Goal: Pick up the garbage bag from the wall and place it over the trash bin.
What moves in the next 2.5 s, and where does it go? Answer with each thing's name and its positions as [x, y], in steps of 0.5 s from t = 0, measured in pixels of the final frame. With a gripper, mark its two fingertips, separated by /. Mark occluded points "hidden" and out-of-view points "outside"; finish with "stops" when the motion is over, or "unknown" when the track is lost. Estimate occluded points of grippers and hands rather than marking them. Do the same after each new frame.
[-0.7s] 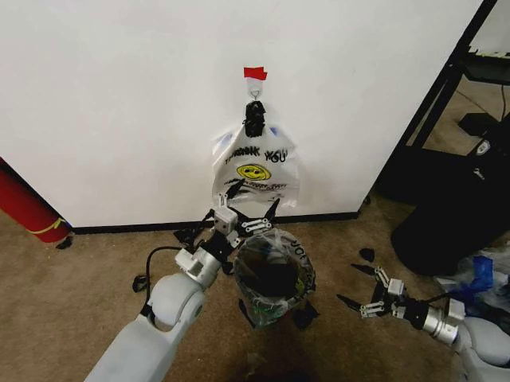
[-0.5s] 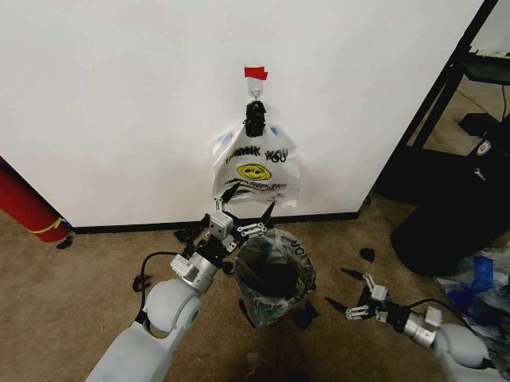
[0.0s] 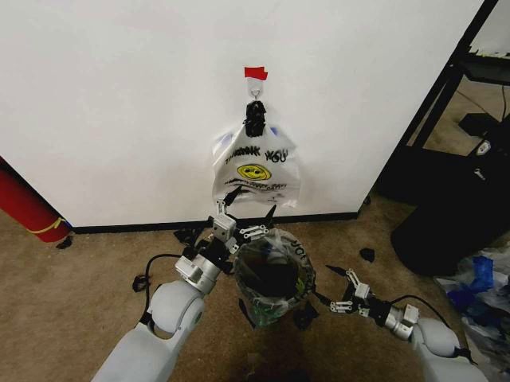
robot's left gripper: [241, 189]/[273, 206] [241, 189]/[273, 206] [242, 189]/[274, 206] [242, 191]/[273, 209] [242, 191]/[273, 209] [237, 198]/[269, 216]
robot's right gripper: [326, 269]/[315, 292] [313, 270]/[309, 279] [318, 279]/[318, 279] [313, 282]/[313, 282] [311, 288]/[311, 288] [329, 285]/[326, 295]

